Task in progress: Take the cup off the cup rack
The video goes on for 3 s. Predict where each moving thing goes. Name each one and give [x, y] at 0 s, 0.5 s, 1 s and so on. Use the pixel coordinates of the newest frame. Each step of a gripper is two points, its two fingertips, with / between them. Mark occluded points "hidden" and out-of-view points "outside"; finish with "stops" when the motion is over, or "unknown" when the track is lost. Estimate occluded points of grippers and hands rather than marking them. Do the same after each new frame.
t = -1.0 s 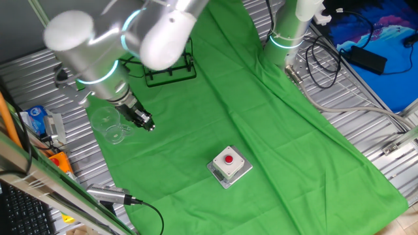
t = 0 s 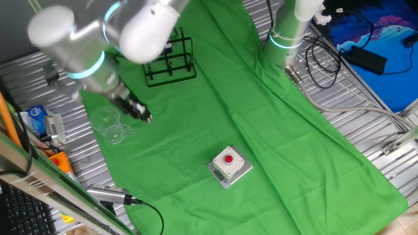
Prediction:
gripper: [147, 120]/[138, 116] [140, 95]/[130, 92] [127, 82]/[118, 81] [128, 82]/[118, 80] [127, 83]/[119, 79] [119, 77]/[110, 75] [110, 78]/[102, 77]

